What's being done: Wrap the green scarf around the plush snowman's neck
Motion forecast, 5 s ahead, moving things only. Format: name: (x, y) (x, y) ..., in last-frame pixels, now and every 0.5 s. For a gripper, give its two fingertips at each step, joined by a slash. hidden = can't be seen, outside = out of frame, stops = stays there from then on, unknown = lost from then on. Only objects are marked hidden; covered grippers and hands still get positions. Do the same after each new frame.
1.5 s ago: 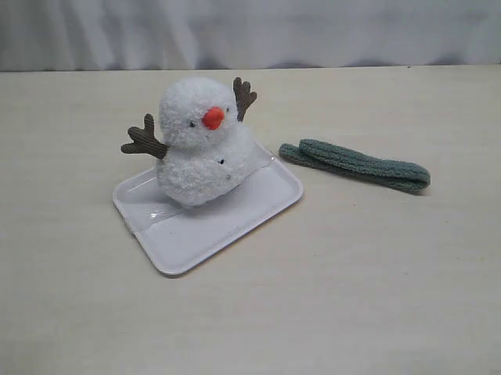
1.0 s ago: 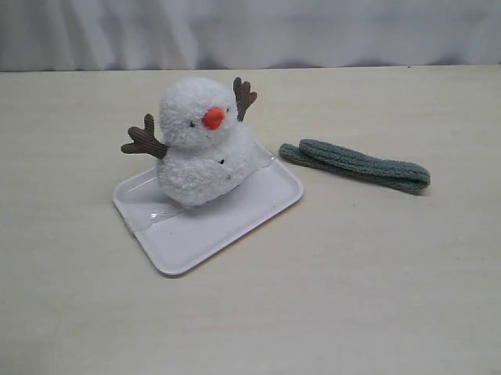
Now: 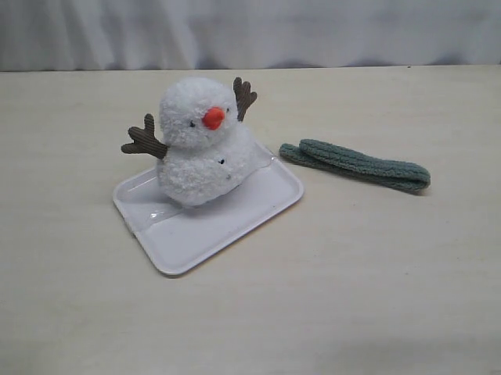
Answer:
green scarf: (355, 165) (355, 165) (355, 165) (356, 165) (357, 162) (348, 139) (395, 77) (357, 66) (275, 66) (212, 93) (206, 119)
robot's right gripper: outside (408, 162)/(456, 150) (406, 180)/(439, 155) (399, 187)/(425, 159) (405, 170)/(412, 164) (386, 119)/(388, 117) (433, 12)/(436, 9) outside outside outside (163, 81)/(162, 77)

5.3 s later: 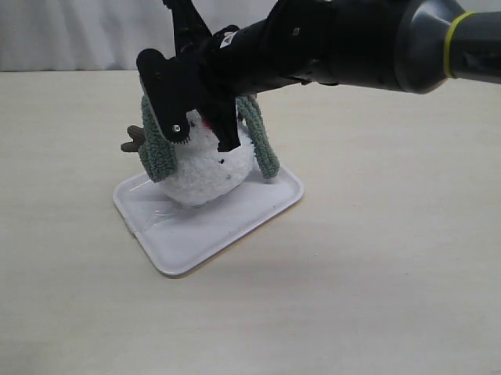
green scarf: (207, 125) (208, 132) (209, 135) (209, 135) (209, 135) (205, 132) (201, 128) (205, 135) (204, 133) stops
robot's right gripper: (168, 95)/(166, 91) (186, 108)/(183, 104) (181, 113)/(169, 77) (168, 100)/(174, 62) (208, 57)/(237, 43) (198, 60)/(202, 46) (180, 77)/(180, 73) (199, 85)/(199, 81) (201, 86)/(205, 47) (200, 53)/(216, 14) (214, 45)/(217, 43)

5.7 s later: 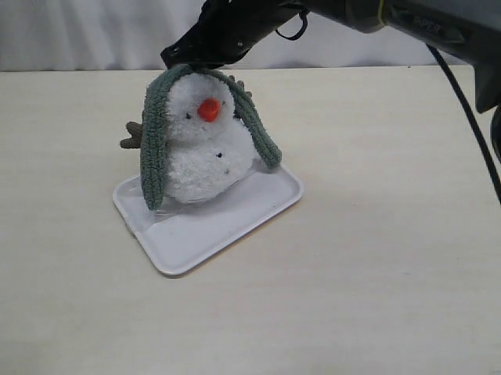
green scarf: (204, 130) (203, 132) (204, 132) (203, 133) (204, 135) (208, 136) (202, 135) (203, 136) (217, 145) (218, 147) (210, 142)
white plush snowman: (200, 139) (199, 139) (200, 140) (201, 141) (206, 143) (212, 143) (205, 141) (205, 141) (222, 151) (220, 151) (209, 144)
robot's right gripper: (192, 65)/(195, 64) (180, 78)/(182, 77) (174, 59)/(177, 58) (151, 104)/(166, 91) (149, 124)/(162, 110) (170, 133)/(180, 117) (139, 83)/(153, 67) (153, 98)/(166, 84) (178, 142)/(189, 127) (172, 121)/(184, 105) (144, 139)/(171, 116)

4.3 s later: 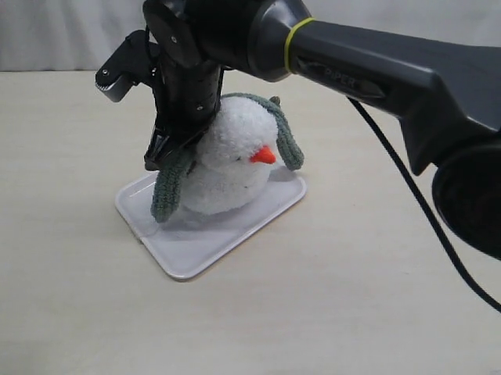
green scarf: (223, 150) (211, 142) (209, 141) (209, 141) (209, 141) (213, 141) (217, 142) (219, 148) (222, 149) (225, 145) (221, 147)
white plush snowman: (226, 155) (211, 145) (207, 142) (207, 142) (207, 142) (208, 143) stops
robot's right gripper: (183, 144)/(193, 129) (154, 122)/(168, 107) (142, 190)/(179, 162) (132, 190)/(171, 162) (132, 194)/(172, 168) (178, 170)/(181, 167) (195, 176)/(197, 174) (212, 199)/(213, 196) (215, 188)/(217, 185) (245, 187)/(246, 184) (240, 186)/(253, 153)

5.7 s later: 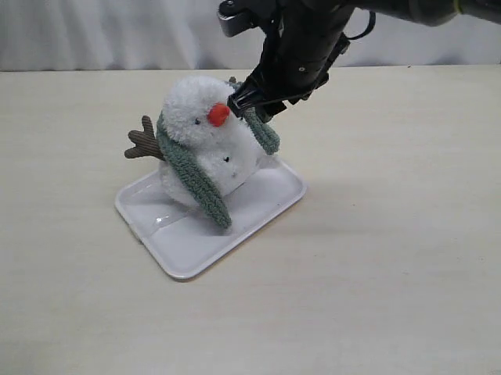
green scarf: (213, 151) (213, 151) (212, 152) (221, 164) (225, 171) (222, 168) (214, 162) (214, 162) (214, 164) (226, 154) (230, 150)
white plush snowman: (206, 142) (206, 142) (205, 142) (211, 148) (214, 154) (211, 151) (205, 143) (205, 143) (204, 144) (210, 147) (218, 148)
robot's right gripper: (259, 118)/(288, 101) (238, 122)/(262, 106) (251, 127)/(259, 120) (275, 153)/(277, 151) (266, 183)/(268, 181) (250, 161)/(269, 144) (238, 169)/(262, 150) (189, 233)/(217, 202) (201, 215)/(205, 210) (250, 182)/(252, 179) (273, 173)/(278, 163)

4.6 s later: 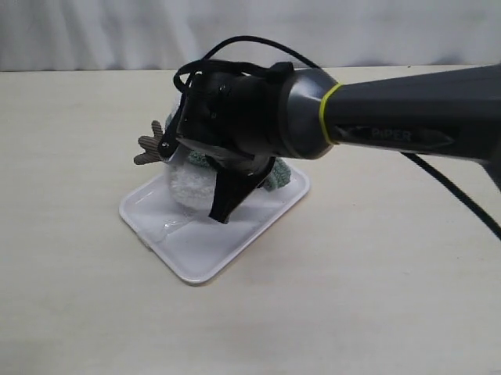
green scarf: (228, 152) (231, 150) (230, 150) (228, 149) (227, 149) (227, 149) (227, 149) (229, 158) (235, 164) (258, 150) (272, 141)
white plush snowman: (211, 148) (220, 148) (215, 148) (210, 147) (207, 146) (207, 146) (207, 146) (209, 157) (216, 163) (240, 140) (254, 127)
white rectangular tray: (214, 209) (216, 210) (216, 210) (216, 210) (216, 210) (216, 210) (216, 210) (220, 221) (227, 228) (245, 203) (255, 187)
robot's right gripper: (257, 172)/(259, 169) (275, 178)/(280, 167) (267, 193)/(290, 147) (260, 160)/(295, 112) (324, 136)/(349, 129) (308, 189)/(328, 186) (300, 179)/(325, 176) (299, 184)/(309, 183) (314, 182)/(319, 182) (352, 185)/(357, 187) (330, 191)/(335, 193)

